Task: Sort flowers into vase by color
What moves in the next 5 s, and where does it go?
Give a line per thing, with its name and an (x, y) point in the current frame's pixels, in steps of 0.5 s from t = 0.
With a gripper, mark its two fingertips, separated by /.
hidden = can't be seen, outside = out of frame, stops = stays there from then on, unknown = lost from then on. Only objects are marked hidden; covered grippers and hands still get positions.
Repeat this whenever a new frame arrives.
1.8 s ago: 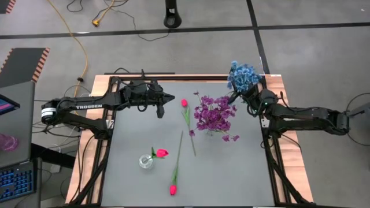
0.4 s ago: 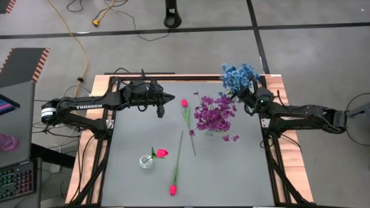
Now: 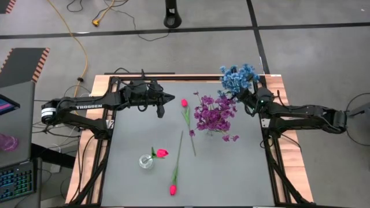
robot's right gripper: (223, 79)/(223, 79) (223, 80)/(223, 80) (222, 82)/(222, 82) (224, 79)/(225, 79) (228, 78)/(228, 78) (227, 81)/(227, 81) (227, 82)/(228, 81) (226, 82)/(229, 79) (225, 80)/(229, 77) (225, 80)/(229, 76) (228, 77)/(233, 74)

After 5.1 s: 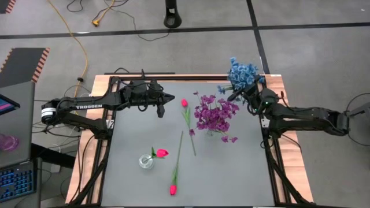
blue flower bunch: (241, 79) (243, 79) (244, 81) (244, 81) (245, 82) (246, 83) (247, 83) stops
robot's right gripper: (229, 77)/(233, 74) (232, 75)/(237, 72) (233, 76)/(236, 74) (237, 73)/(238, 73) (236, 77)/(236, 77) (235, 78)/(236, 77) (236, 76)/(238, 75) (235, 76)/(238, 75) (234, 79)/(241, 75) (234, 79)/(241, 75) (240, 78)/(247, 75)

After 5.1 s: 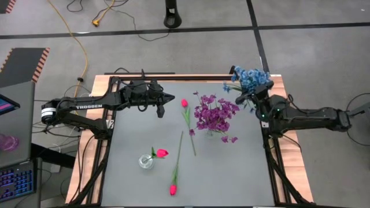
robot's right gripper: (240, 79)/(248, 76) (245, 79)/(247, 78) (246, 81)/(246, 81) (245, 84)/(246, 83) (243, 82)/(249, 81) (245, 79)/(253, 76) (250, 75)/(258, 70) (239, 104)/(240, 95) (228, 132)/(228, 123) (226, 137)/(226, 135) (237, 129)/(237, 128)

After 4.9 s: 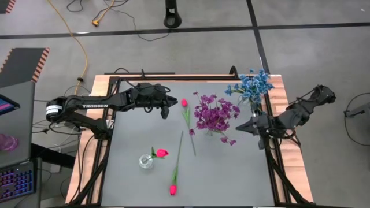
pink tulip: (188, 122) (188, 122) (188, 122) (188, 122) (188, 122) (189, 122) (189, 121) (183, 118) (180, 118) (180, 101) (170, 79)
robot's left gripper: (177, 99)/(178, 101) (177, 99)/(178, 101) (176, 92)/(178, 95) (180, 99)/(184, 102) (184, 110)/(189, 111) (185, 113)/(190, 115) (186, 111)/(189, 112) (182, 110)/(183, 111) (182, 109)/(182, 109) (182, 95)/(183, 95) (170, 75)/(170, 75)
robot's right gripper: (236, 129)/(236, 129) (240, 127)/(240, 127) (237, 122)/(237, 122) (236, 123)/(236, 122) (235, 124)/(235, 124) (235, 124)/(235, 124) (235, 124)/(235, 124) (235, 124)/(235, 124) (235, 124)/(235, 124) (235, 124)/(235, 124) (233, 122)/(233, 121)

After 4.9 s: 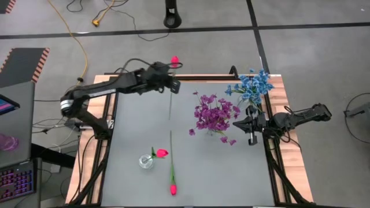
pink tulip: (173, 80) (159, 74) (148, 95) (145, 118) (145, 128) (145, 133) stops
robot's left gripper: (174, 77)/(174, 77) (160, 73)/(160, 73) (149, 91)/(149, 91) (147, 117)/(147, 117) (145, 125)/(145, 125) (146, 132)/(146, 133) (145, 131)/(147, 134) (145, 135)/(146, 141) (144, 135)/(146, 140) (144, 134)/(146, 139) (140, 124)/(142, 128)
robot's right gripper: (233, 124)/(233, 123) (233, 119)/(233, 118) (233, 119)/(233, 119) (232, 120)/(232, 120) (232, 119)/(232, 118) (232, 116)/(232, 116) (232, 116)/(232, 116) (233, 115)/(233, 114) stops

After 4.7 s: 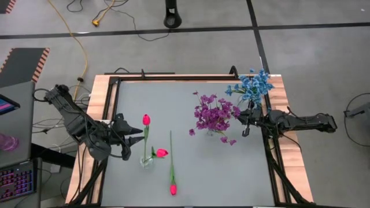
robot's left gripper: (144, 131)/(145, 136) (139, 118)/(141, 123) (141, 108)/(144, 112) (153, 107)/(154, 111) (157, 100)/(158, 104) (166, 103)/(165, 108) (171, 109)/(169, 113) (171, 114)/(169, 118) (173, 122)/(169, 126) (173, 135)/(170, 138) (174, 141)/(170, 143)

